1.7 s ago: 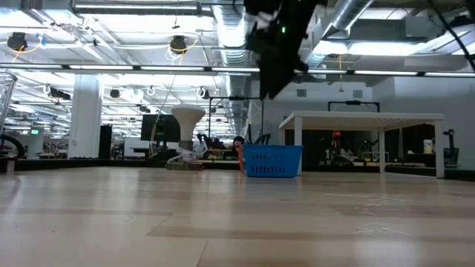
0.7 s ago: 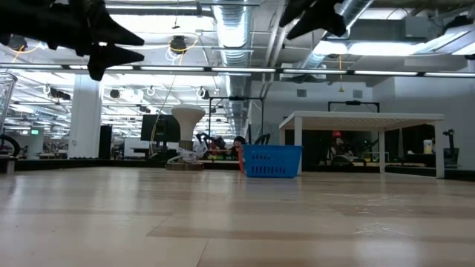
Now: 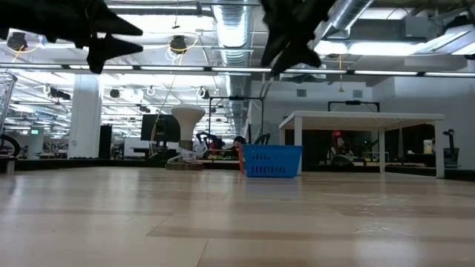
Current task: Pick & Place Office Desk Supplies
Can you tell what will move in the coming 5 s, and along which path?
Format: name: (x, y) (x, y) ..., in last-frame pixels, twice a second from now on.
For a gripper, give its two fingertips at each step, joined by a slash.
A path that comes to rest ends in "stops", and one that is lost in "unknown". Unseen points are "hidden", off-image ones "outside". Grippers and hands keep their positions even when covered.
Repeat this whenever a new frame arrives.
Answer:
clear plastic bin: (3, 108) (3, 108) (3, 108) (3, 108) (3, 108) (3, 108) (3, 108) (75, 119) (162, 105) (228, 76) (226, 84)
yellow and green crayon box: hidden hidden hidden hidden hidden hidden hidden hidden (182, 137) (218, 90) (180, 112)
robot's left gripper: (144, 50)/(144, 36) (145, 36)/(144, 20) (145, 35)/(144, 20) (144, 33)/(142, 16) (126, 40)/(117, 19) (48, 45)/(33, 17) outside (33, 120)/(28, 117) (141, 118)/(141, 118) (163, 109)/(163, 109) (153, 117)/(153, 117)
robot's right gripper: (261, 68)/(269, 77) (246, 88)/(254, 92) (253, 94)/(257, 98) (238, 54)/(244, 66) (240, 11)/(245, 27) outside outside outside outside outside outside

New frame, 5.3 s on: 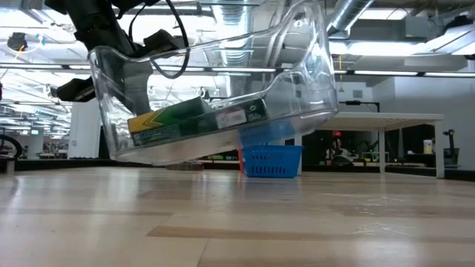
clear plastic bin: (217, 93) (217, 103) (217, 105) (219, 102) (221, 100) (222, 98) (222, 97) (221, 96) (212, 92) (214, 60) (263, 47)
yellow and green crayon box: (171, 120) (174, 126) (175, 128) (177, 125) (179, 124) (180, 121) (177, 111) (174, 102) (174, 102) (179, 80) (228, 78)
robot's left gripper: (149, 120)/(149, 120) (152, 121)/(152, 121) (152, 122)/(152, 122) (154, 122)/(154, 122) (156, 121)/(156, 121) (157, 120)/(157, 120) (159, 119)/(160, 118) (159, 81)/(168, 72) (164, 37)/(172, 21) (152, 21)/(157, 7) (148, 20)/(152, 6)
robot's right gripper: outside outside (231, 3)/(225, 30) (209, 5)/(208, 39) (219, 71)/(219, 95) (217, 79)/(218, 95) (216, 90)/(216, 90) (213, 90)/(213, 90) (210, 89)/(210, 89) (201, 10)/(201, 10) (254, 33)/(254, 33)

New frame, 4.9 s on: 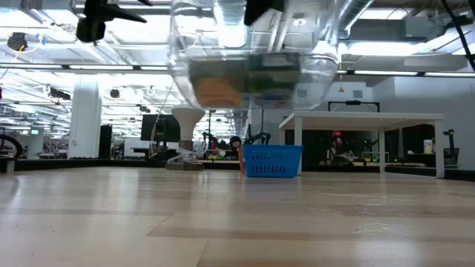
clear plastic bin: (252, 49) (306, 39) (340, 54) (367, 64) (402, 70) (393, 82) (394, 82) (392, 82) (392, 83) (393, 85) (390, 88)
yellow and green crayon box: (217, 80) (273, 68) (324, 80) (361, 89) (407, 93) (405, 102) (402, 99) (399, 99) (402, 102) (402, 103) (399, 105)
robot's left gripper: (148, 22)/(152, 7) (147, 17)/(151, 3) (149, 23)/(153, 11) (150, 28)/(155, 17) (154, 27)/(159, 16) (157, 28)/(161, 18) (159, 29)/(162, 23) stops
robot's right gripper: (246, 24)/(246, 24) (279, 30)/(279, 30) (306, 55)/(306, 55) (331, 70)/(331, 70) (356, 76)/(356, 76) (350, 92)/(350, 92) (350, 91)/(350, 91) (348, 90)/(348, 90) (349, 93)/(349, 93) (351, 99)/(351, 99) (346, 100)/(346, 100)

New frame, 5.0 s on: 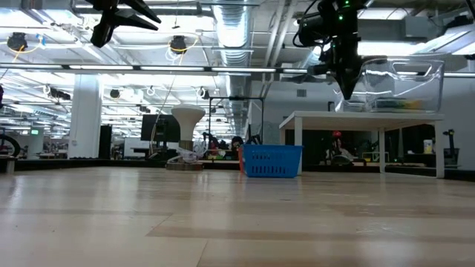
robot's left gripper: (159, 29)/(162, 24) (159, 29)/(162, 24) (159, 29)/(162, 24) (159, 29)/(162, 24) (159, 29)/(161, 24) (159, 29)/(161, 24) (153, 29)/(155, 23) (180, 57)/(185, 43) (222, 103)/(230, 93) (243, 119)/(252, 112) (222, 119)/(231, 113)
robot's right gripper: (346, 100)/(346, 100) (344, 101)/(344, 101) (343, 101)/(343, 101) (343, 101)/(344, 101) (329, 98)/(339, 97) (323, 83)/(334, 83) (278, 32)/(286, 37) (313, 19)/(324, 25) outside/(354, 2) outside outside

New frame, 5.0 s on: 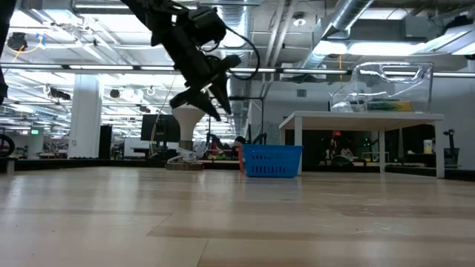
blue plastic basket: (272, 161) (272, 161) (272, 161) (264, 154) (244, 153) (214, 150) (191, 155) (159, 157) (127, 158) (165, 156) (171, 159)
robot's left gripper: (222, 119)/(231, 113) (232, 144)/(243, 138) (239, 151)/(250, 144) (239, 153)/(240, 153) (227, 136)/(227, 136) (200, 118)/(200, 118) (183, 127)/(183, 127) (170, 127)/(170, 127) (143, 128)/(143, 128) (174, 123)/(173, 117) (196, 129)/(196, 112)
robot's right gripper: outside outside outside outside outside outside outside (308, 69)/(288, 69) (256, 49)/(238, 47) (235, 62)/(223, 63) (228, 61)/(218, 63)

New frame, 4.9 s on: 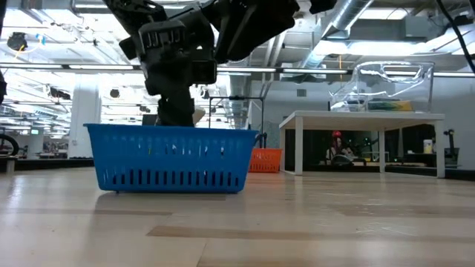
blue plastic basket: (171, 159) (171, 159) (171, 159) (171, 159) (171, 159) (194, 126) (217, 94) (240, 62) (279, 72) (292, 85) (298, 93)
robot's left gripper: (191, 132)/(190, 114) (159, 113)/(157, 100) (115, 98)/(111, 80) (81, 77)/(73, 53) (61, 56)/(50, 24) (68, 45)/(59, 12) (69, 44)/(61, 15) (94, 42)/(90, 18) (118, 43)/(117, 23) (153, 43)/(157, 25) (164, 36)/(168, 19)
robot's right gripper: (229, 60)/(219, 62) (202, 49)/(196, 55) (182, 28)/(175, 41) (162, 80)/(161, 89) (170, 94)/(172, 100) (177, 151)/(178, 151) (194, 149)/(195, 149) (246, 46)/(246, 46) (282, 59)/(282, 59) (296, 77)/(296, 77) (297, 89)/(297, 89)

